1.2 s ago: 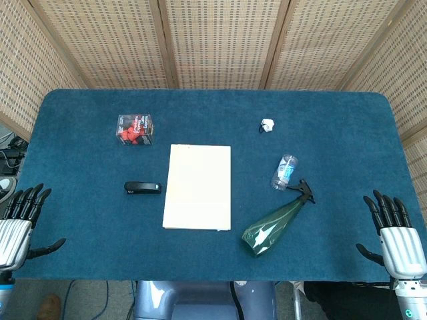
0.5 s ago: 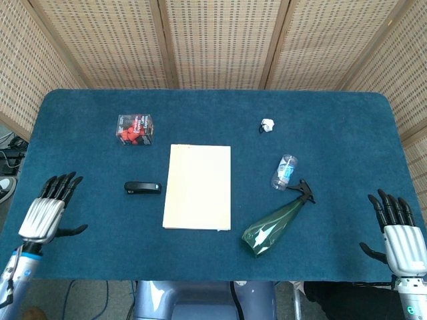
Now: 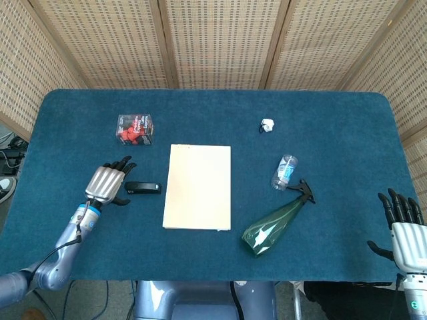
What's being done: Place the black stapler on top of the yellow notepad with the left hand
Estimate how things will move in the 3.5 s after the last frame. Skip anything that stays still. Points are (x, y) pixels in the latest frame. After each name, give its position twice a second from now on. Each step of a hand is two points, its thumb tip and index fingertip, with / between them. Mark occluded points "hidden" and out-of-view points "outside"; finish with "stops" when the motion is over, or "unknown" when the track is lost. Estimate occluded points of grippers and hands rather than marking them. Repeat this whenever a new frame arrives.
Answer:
black stapler: (143, 188) (143, 188) (143, 188) (143, 188) (142, 188) (151, 179) (182, 186) (194, 191)
left robot hand: (129, 201)/(136, 164) (145, 199)/(151, 173) (147, 196)/(151, 174) (149, 194)/(153, 176) (149, 195)/(151, 176) (157, 187)/(160, 168) (187, 193)/(193, 175) (198, 197)/(207, 179)
right robot hand: (368, 241)/(378, 193) (369, 241)/(380, 193) (370, 240)/(380, 193) (368, 240)/(379, 193) (368, 241)/(379, 193) (370, 240)/(382, 192) (376, 238)/(389, 191) (378, 237)/(391, 190)

